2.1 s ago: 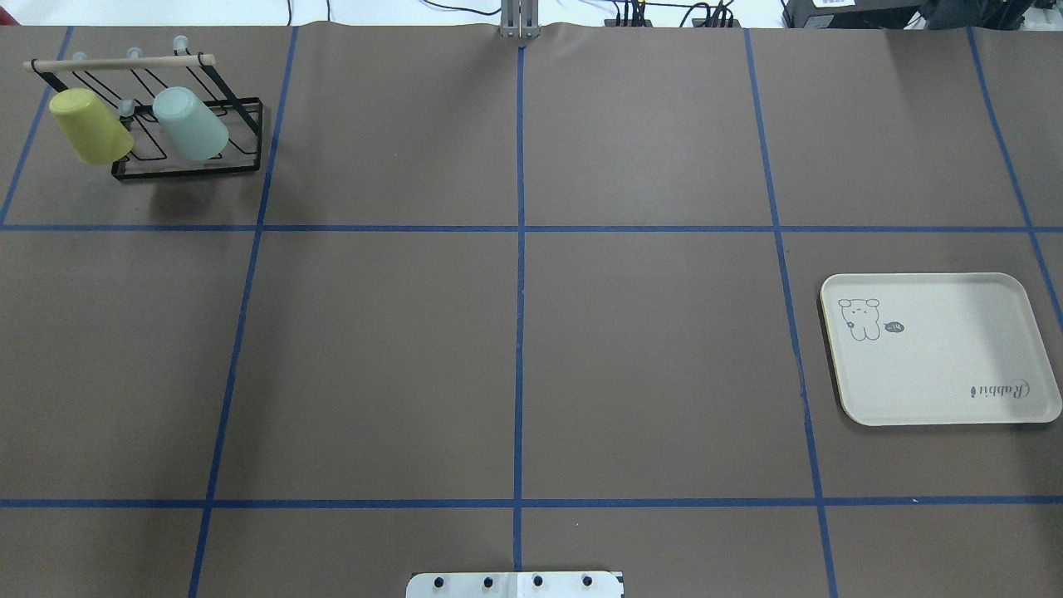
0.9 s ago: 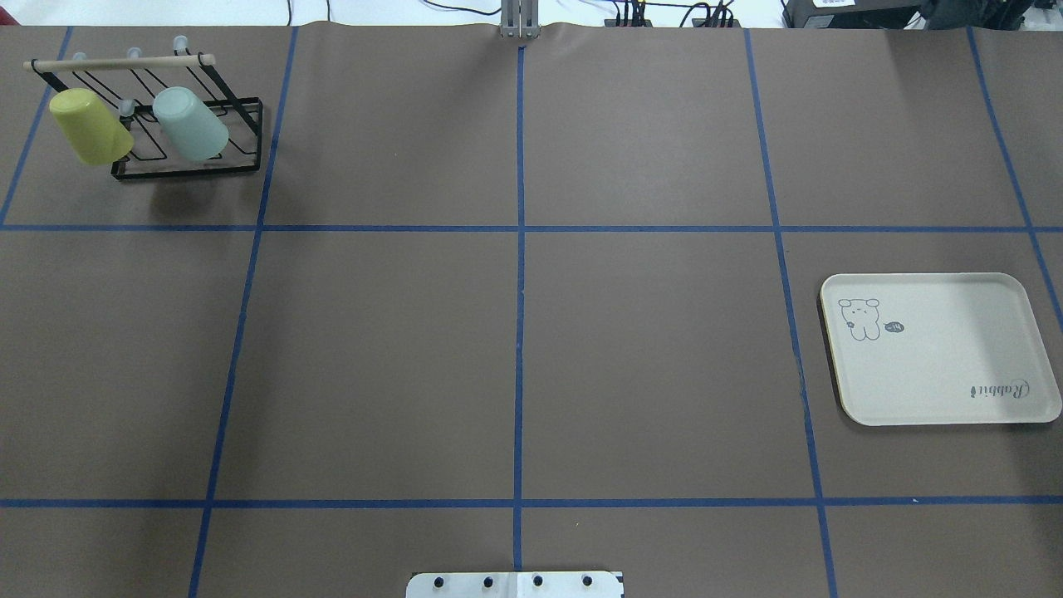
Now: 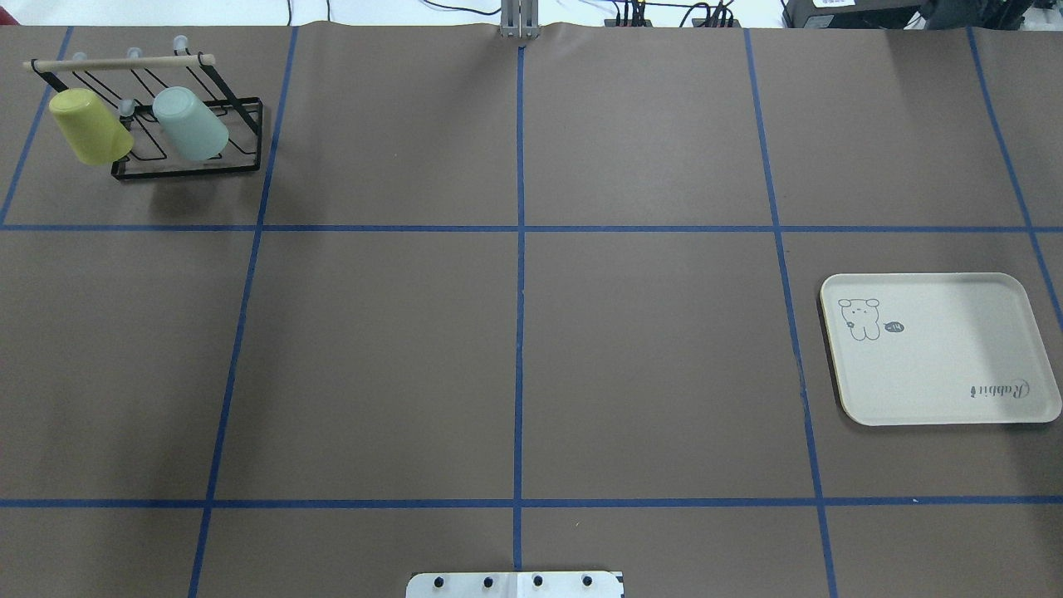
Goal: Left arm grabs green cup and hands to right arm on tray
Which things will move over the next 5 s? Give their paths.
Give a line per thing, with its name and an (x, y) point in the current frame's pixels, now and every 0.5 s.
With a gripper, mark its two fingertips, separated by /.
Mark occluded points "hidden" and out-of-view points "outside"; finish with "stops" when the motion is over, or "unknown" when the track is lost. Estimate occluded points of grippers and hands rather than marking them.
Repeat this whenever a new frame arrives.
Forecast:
robot's left gripper: outside outside outside (5, 115)/(62, 127) (99, 104)/(161, 111) (137, 100)/(199, 107) (147, 107)/(208, 115) (152, 111)/(213, 121) (155, 113)/(211, 123) (159, 116)/(207, 124) (158, 106)/(201, 114)

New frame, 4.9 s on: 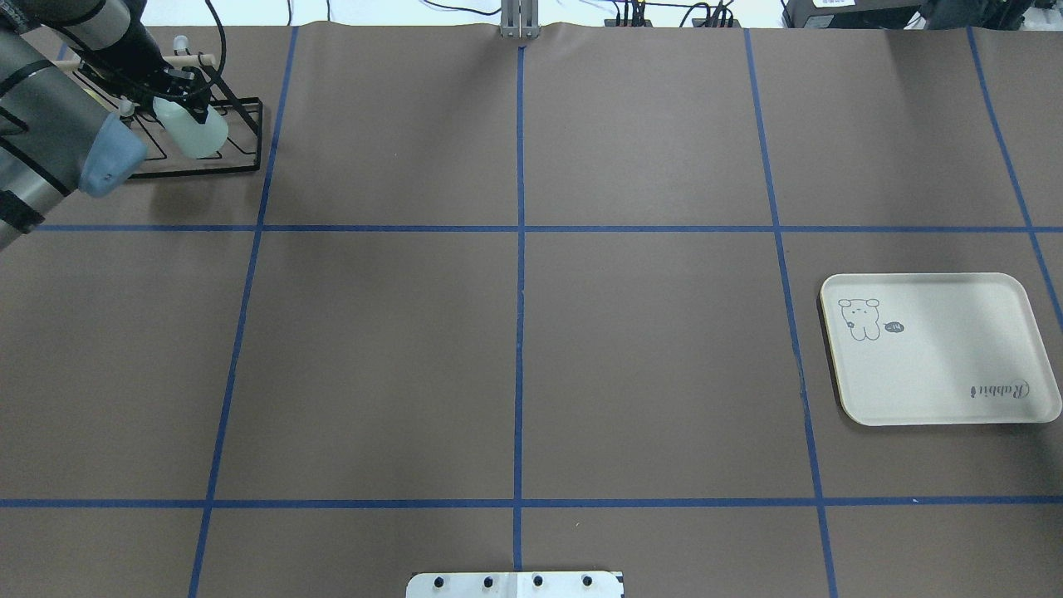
pale green cup: (189, 121) (176, 103) (152, 86) (149, 75) (237, 107) (322, 138) (382, 151) (425, 198) (435, 223) (452, 258) (461, 278)
robot's left gripper: (160, 112)/(203, 119) (146, 91)/(191, 99) (111, 71)/(161, 78) (113, 66)/(165, 69) (208, 111)/(254, 105) (293, 143)/(333, 126) (349, 166)/(380, 136) (393, 213)/(415, 180) (403, 241)/(414, 202) (420, 280)/(431, 242) (427, 295)/(439, 259)
robot's right gripper: outside outside outside (1042, 228)/outside (943, 215)/(986, 205) (816, 175)/(857, 189) (750, 151)/(773, 183) (717, 186)/(719, 215) (675, 233)/(657, 259) (619, 289)/(588, 313) (580, 295)/(551, 322)

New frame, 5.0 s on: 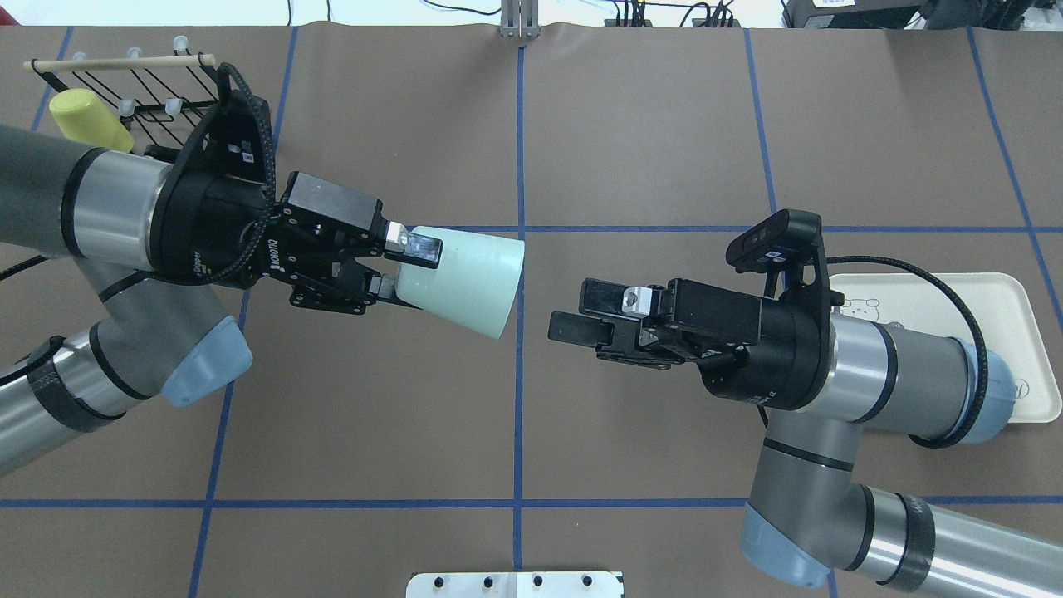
pale green cup: (462, 279) (463, 281) (463, 284) (465, 284) (467, 283) (468, 278) (476, 256) (518, 190) (615, 178) (713, 178) (833, 216)
robot's left gripper: (427, 295)/(439, 259) (428, 297)/(439, 261) (428, 299)/(439, 263) (431, 306)/(442, 270) (431, 306)/(443, 271) (431, 307)/(443, 270) (415, 309)/(429, 257) (393, 301)/(408, 250) (344, 256)/(368, 206) (293, 196)/(332, 157) (209, 177)/(259, 162)
robot's right gripper: (579, 294)/(550, 321) (560, 268)/(537, 300) (534, 238)/(517, 276) (511, 220)/(502, 262) (488, 229)/(488, 261) (474, 245)/(475, 252) (481, 232)/(481, 234) (515, 167)/(516, 170) (596, 155)/(599, 157) (689, 160)/(692, 161) (805, 203)/(809, 203)

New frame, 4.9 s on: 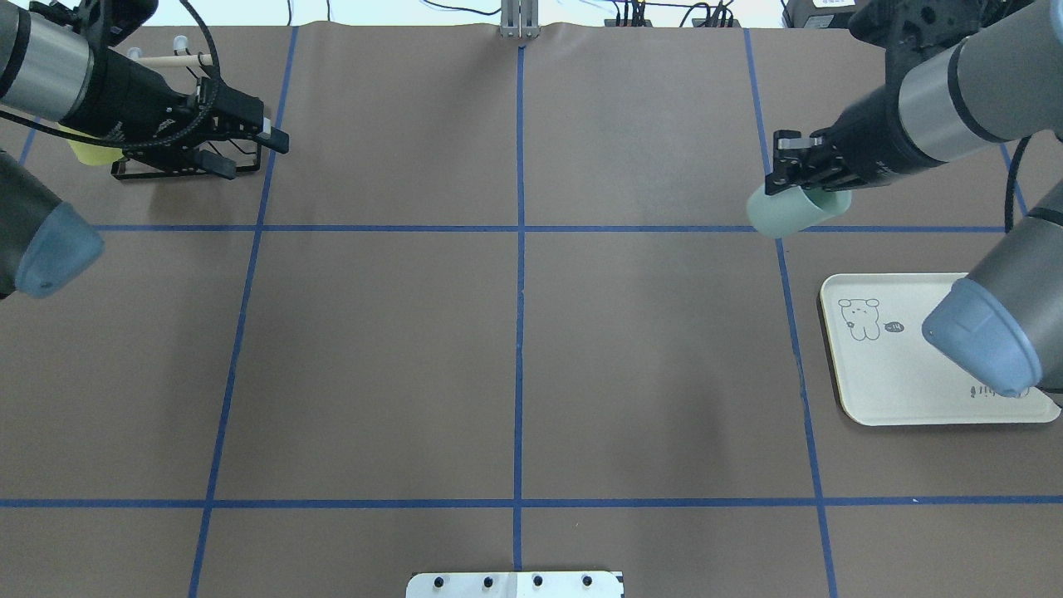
pale green cup: (797, 203) (916, 248) (1019, 289) (1001, 298) (970, 320) stops
robot's left gripper: (239, 174)/(286, 151) (98, 194)/(149, 200) outside outside outside outside outside outside outside stops
robot's right gripper: (766, 188)/(770, 189) (910, 245)/(913, 244) (991, 296)/(995, 296) (972, 305)/(975, 304) (944, 322)/(951, 321) (926, 326)/(973, 316) (995, 289)/(1055, 271) outside outside outside outside

